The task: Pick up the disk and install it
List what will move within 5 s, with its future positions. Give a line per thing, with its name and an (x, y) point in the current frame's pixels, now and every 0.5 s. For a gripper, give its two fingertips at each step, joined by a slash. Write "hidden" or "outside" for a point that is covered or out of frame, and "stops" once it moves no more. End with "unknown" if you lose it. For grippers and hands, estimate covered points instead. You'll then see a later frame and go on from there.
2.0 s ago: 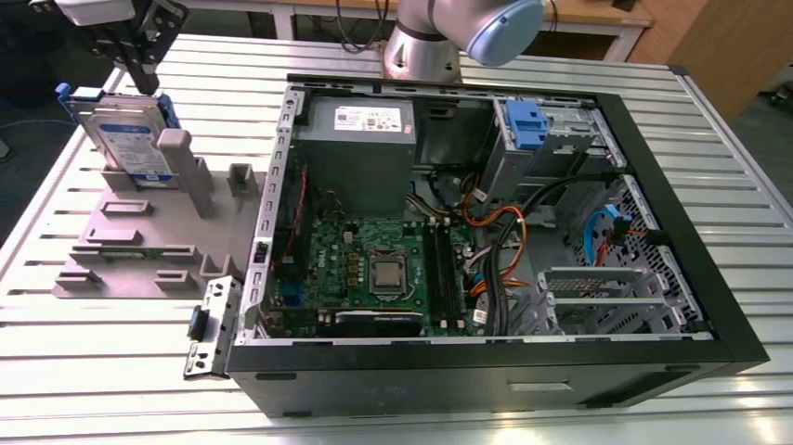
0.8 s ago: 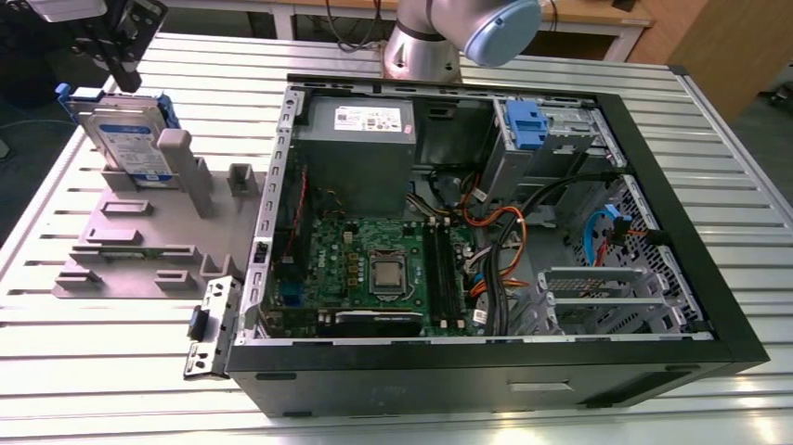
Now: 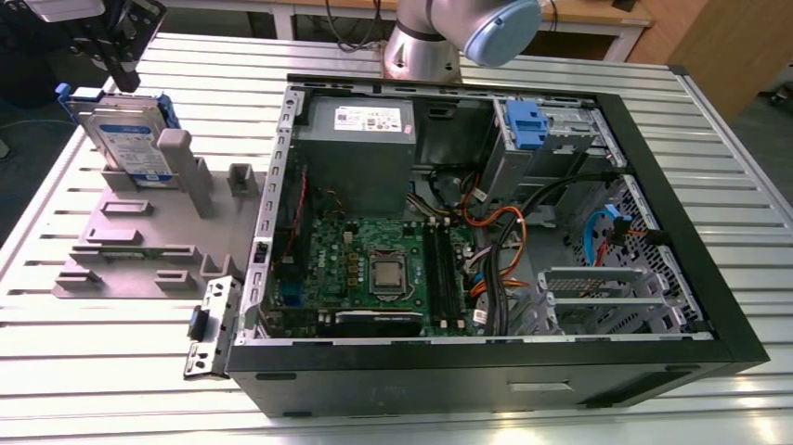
gripper: (135, 87)/(134, 87) (135, 87)/(134, 87) (129, 86)/(129, 86) (112, 82)/(111, 82) (94, 80)/(93, 80) (84, 79)/(84, 79) stops

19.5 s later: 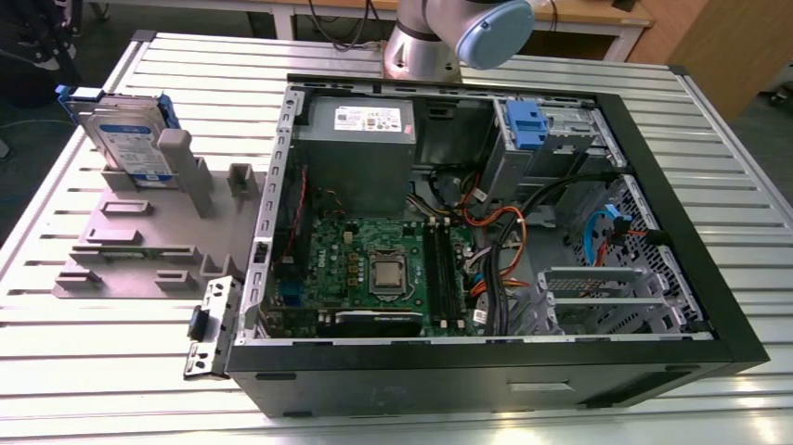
gripper: (74, 83)/(73, 83) (74, 83)/(73, 83) (74, 83)/(73, 83) (73, 83)/(73, 84) (73, 84)/(73, 84) (73, 85)/(73, 85) (75, 85)/(74, 85) (78, 87)/(77, 87) (83, 88)/(82, 89) (90, 81)/(81, 95) (92, 78)/(77, 99)

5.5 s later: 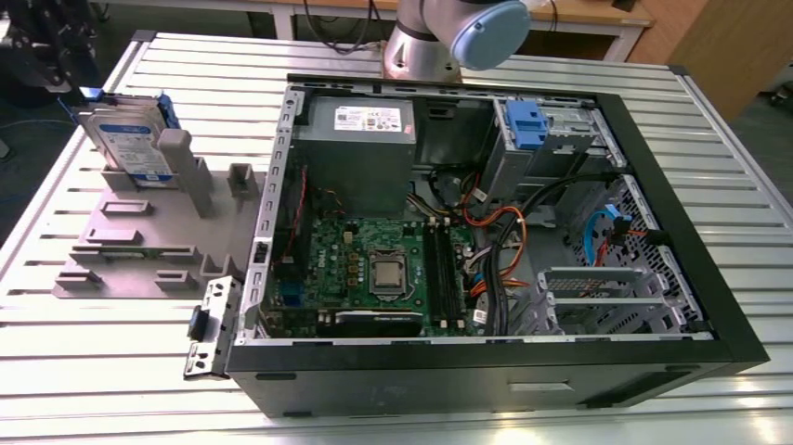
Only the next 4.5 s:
gripper: (96, 82)/(80, 105) (96, 88)/(81, 111) (97, 94)/(82, 117) (101, 100)/(86, 123) (104, 104)/(90, 127) stops

